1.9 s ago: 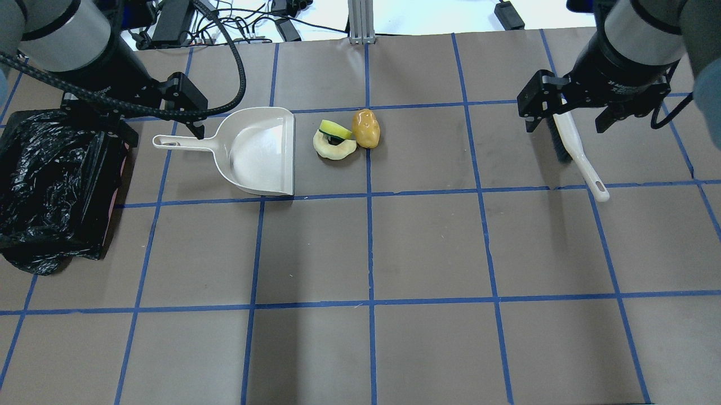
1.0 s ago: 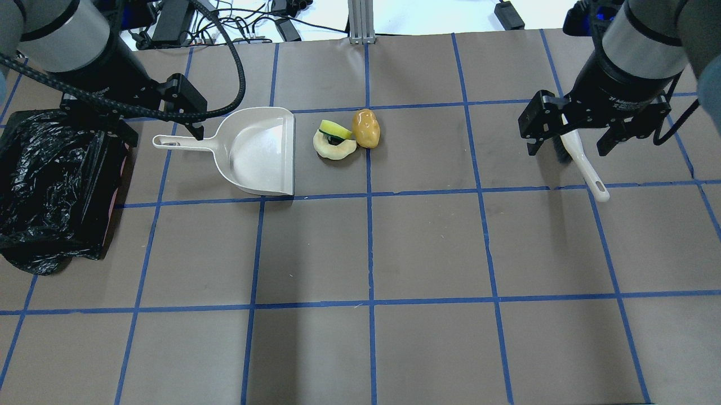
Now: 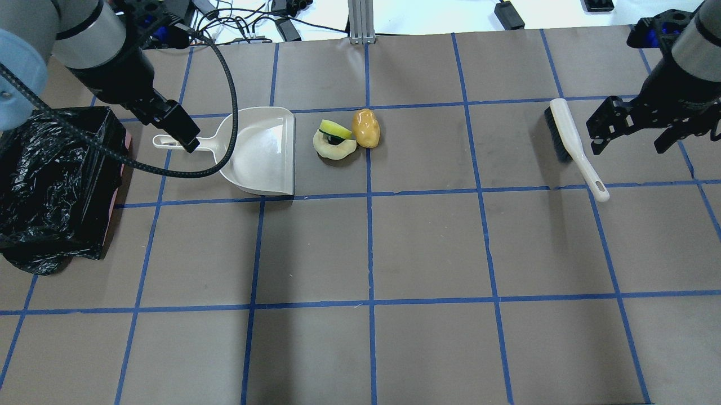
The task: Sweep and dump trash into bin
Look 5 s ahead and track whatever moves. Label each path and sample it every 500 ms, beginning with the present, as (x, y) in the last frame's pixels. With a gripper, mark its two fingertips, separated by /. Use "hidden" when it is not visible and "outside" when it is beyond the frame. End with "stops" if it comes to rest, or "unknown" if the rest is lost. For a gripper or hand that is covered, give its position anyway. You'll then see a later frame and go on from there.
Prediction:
white hand brush with black bristles: (573, 145) (573, 145) (573, 145) (573, 145) (573, 145) (574, 144) (574, 142) (574, 130) (566, 125) (506, 123) (461, 128)
robot's left gripper: (152, 125)/(193, 149) (165, 119)/(174, 159) (160, 105)/(153, 144) (182, 94)/(179, 130) (182, 105)/(180, 137) (184, 123)/(183, 154) (178, 129)/(177, 160) (180, 134)/(179, 162) (182, 142)/(181, 156) (183, 141)/(182, 152) (182, 136)/(182, 148)
robot's right gripper: (595, 151)/(654, 150) (590, 163)/(639, 158) (582, 173)/(625, 169) (574, 183)/(613, 180) (572, 189)/(606, 188) (576, 190)/(600, 189) (582, 188)/(594, 188) (582, 175)/(595, 174) (562, 170)/(574, 170) (507, 167)/(519, 168) (444, 176)/(455, 176)

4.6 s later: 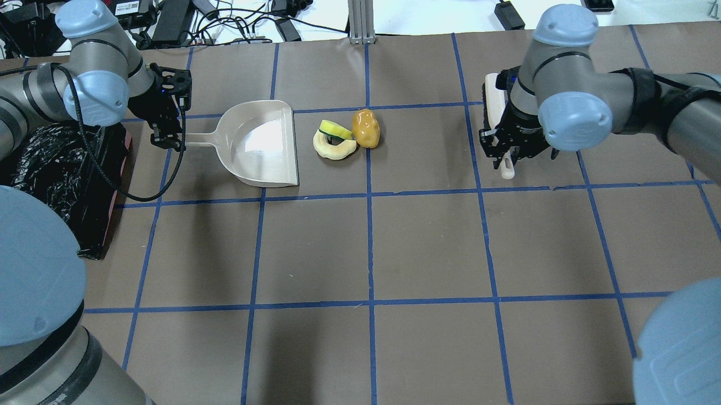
white hand brush with black bristles: (497, 123) (455, 129) (412, 136) (383, 144) (346, 142) (311, 140) (288, 141) (261, 143) (241, 145) (257, 142) (316, 120)
yellow-green sponge: (335, 132) (335, 132) (335, 132) (335, 132) (313, 132) (292, 131) hidden hidden hidden hidden (251, 124)
pale curved food piece: (333, 147) (333, 147) (333, 147) (333, 147) (321, 149) hidden hidden hidden hidden hidden (254, 143)
orange-brown potato: (366, 128) (366, 128) (366, 128) (365, 128) (351, 127) hidden hidden (286, 110) hidden hidden (278, 108)
robot's right gripper: (498, 167)/(510, 168) (437, 178)/(449, 178) (407, 185)/(419, 185) (380, 190)/(391, 191) (343, 187)/(354, 189) (305, 185)/(317, 188) (274, 186)/(285, 190) (241, 187)/(252, 192) (220, 186)/(231, 192) (234, 186)/(246, 192) (306, 165)/(318, 169)

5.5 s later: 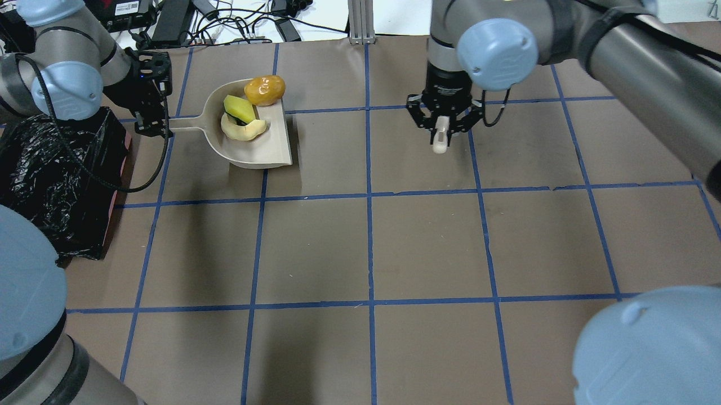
beige dustpan: (237, 123) (214, 110) (159, 87) (85, 86) (25, 106) (4, 124) (0, 133) (0, 143) (0, 154) stops
white hand brush with black bristles: (440, 93) (510, 91) (553, 113) (567, 128) (572, 138) (571, 141) stops
yellow-green sponge: (239, 109) (213, 97) (156, 71) (79, 73) (22, 91) (3, 110) (0, 121) (0, 127) hidden hidden hidden
pale curved food piece: (242, 128) (218, 116) (164, 93) (92, 96) (32, 118) (9, 137) (2, 144) (0, 152) (0, 162) (0, 166) hidden
orange-brown potato: (265, 90) (237, 75) (181, 48) (105, 48) (47, 70) (25, 91) (15, 103) (10, 116) (10, 131) (13, 141) (16, 146)
robot's left gripper: (172, 126)/(172, 138) (132, 114)/(134, 126) (79, 97)/(81, 109) (3, 107)/(6, 120) outside outside outside outside outside outside outside
robot's right gripper: (430, 143)/(443, 145) (526, 140)/(540, 141) (562, 158)/(575, 157) (572, 173)/(584, 173) (580, 182)/(592, 182) (579, 187)/(591, 187) (580, 185)/(593, 184) (579, 186)/(591, 185) (578, 187)/(591, 186) (572, 184)/(602, 181) (580, 164)/(627, 160)

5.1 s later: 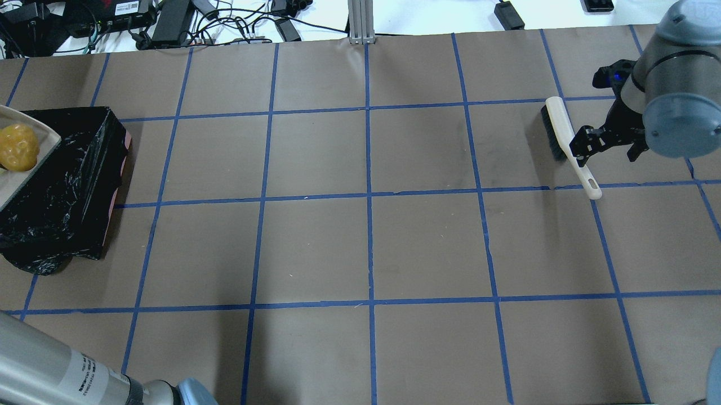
beige dustpan: (0, 154) (0, 151) (0, 144) (5, 138) (39, 132) (96, 119) (166, 120) (223, 126) (249, 135) (251, 139) (250, 142)
yellow-green sponge: hidden (42, 175) (52, 193) (61, 208) stops
pale curved food piece: hidden (37, 197) (57, 190) (74, 183) stops
robot's left gripper: outside outside outside outside outside (18, 73)/(8, 87) (94, 90)/(88, 102) (164, 109)/(161, 120) (186, 124)/(184, 135) (189, 126)/(186, 140) (173, 97)/(170, 116)
robot's right gripper: (587, 156)/(636, 150) (615, 123)/(674, 116) (589, 115)/(648, 104) (555, 119)/(611, 107) (521, 156)/(575, 142) (514, 166)/(567, 151) (508, 170)/(561, 155) stops

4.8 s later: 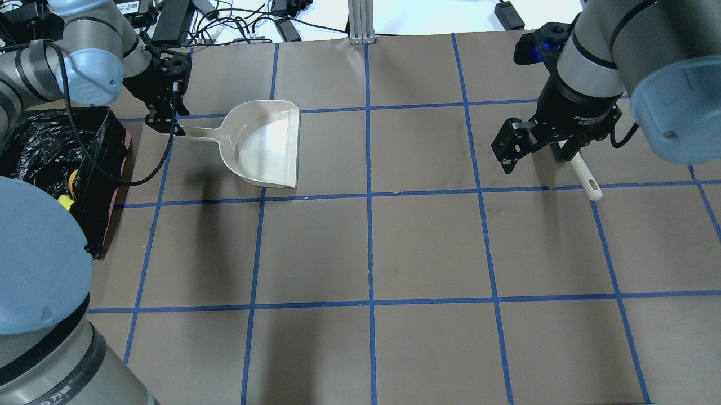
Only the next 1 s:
robot's left gripper: (180, 108)/(177, 127) (169, 76)/(168, 96) (184, 60)/(199, 78)

